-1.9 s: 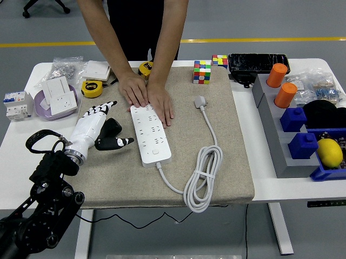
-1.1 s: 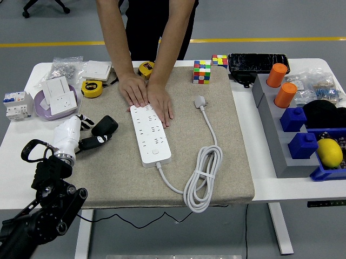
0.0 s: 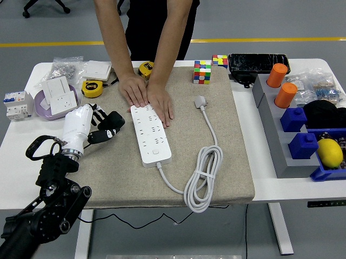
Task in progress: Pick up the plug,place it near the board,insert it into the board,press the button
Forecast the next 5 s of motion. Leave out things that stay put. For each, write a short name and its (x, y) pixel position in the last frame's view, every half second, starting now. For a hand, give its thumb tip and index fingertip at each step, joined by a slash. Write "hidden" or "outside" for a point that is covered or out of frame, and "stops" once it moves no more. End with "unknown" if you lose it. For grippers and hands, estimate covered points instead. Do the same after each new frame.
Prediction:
black power adapter plug: (111, 122) (126, 118) (134, 122) (132, 124) (133, 126) (132, 128) (130, 129) stops
white and black robot hand: (118, 129)/(107, 117) (132, 126)/(122, 112) (138, 131)/(130, 114) (136, 132)/(129, 115) (136, 134)/(130, 117) (135, 136)/(129, 119) (132, 137)/(127, 119) (131, 138)/(127, 120) (133, 139)/(128, 120) stops

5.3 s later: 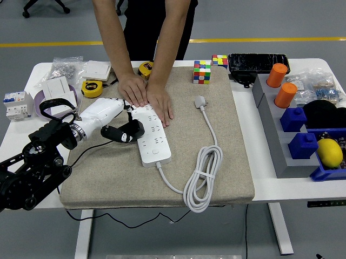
white and black robot hand: (135, 139)/(131, 119) (135, 126)/(133, 101) (124, 98)/(112, 83) (125, 116)/(122, 112) (142, 131)/(136, 121) (150, 132)/(140, 119) (154, 132)/(142, 116) (155, 136)/(140, 117) (158, 146)/(141, 124) (164, 144)/(151, 120) (170, 152)/(158, 122)

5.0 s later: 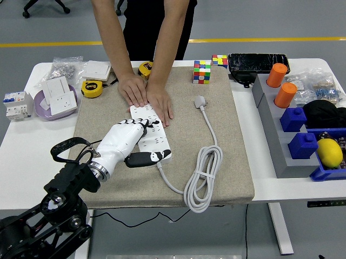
white and black robot hand: (170, 152)/(158, 122) (150, 161)/(158, 140) (147, 166)/(156, 147) (146, 170)/(156, 150) (146, 172)/(157, 151) (142, 153)/(148, 130) (137, 127)/(134, 99) (134, 124)/(124, 97) (142, 131)/(133, 109) (145, 159)/(151, 149) (149, 165)/(158, 151)

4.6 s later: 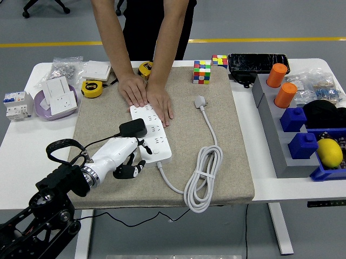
white and black robot hand: (144, 161)/(151, 153) (150, 166)/(159, 151) (147, 167)/(157, 150) (146, 167)/(156, 151) (147, 167)/(157, 152) (147, 167)/(158, 152) (155, 142)/(164, 123) (175, 130)/(176, 103) (171, 114)/(163, 93) (162, 119)/(150, 96) (152, 138)/(146, 110)

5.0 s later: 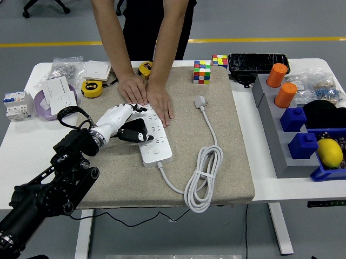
black power adapter plug: (134, 129) (133, 129) (133, 128) (133, 128) (132, 126) (120, 116) (99, 118) (103, 131) (106, 139) stops
white and black robot hand: (152, 138)/(146, 110) (147, 138)/(139, 115) (143, 138)/(133, 119) (144, 136)/(135, 118) (143, 134)/(134, 116) (131, 124)/(120, 107) (111, 124)/(98, 109) (117, 115)/(107, 105) (98, 98)/(98, 95) (42, 90)/(63, 90) (8, 105)/(41, 103)
human hand on the left: (146, 89)/(146, 104) (146, 89)/(146, 104) (146, 89)/(146, 104) (146, 89)/(146, 104) (146, 89)/(146, 104) (146, 89)/(146, 104) (146, 89)/(146, 104) (146, 88)/(146, 104) (143, 71)/(143, 83) (139, 46)/(139, 53) outside
human hand on the right: (128, 111)/(164, 127) (128, 111)/(164, 127) (128, 111)/(164, 127) (128, 111)/(164, 127) (128, 111)/(164, 127) (128, 111)/(164, 127) (128, 111)/(165, 127) (128, 111)/(165, 127) (143, 86)/(169, 100) (166, 50)/(176, 59) outside

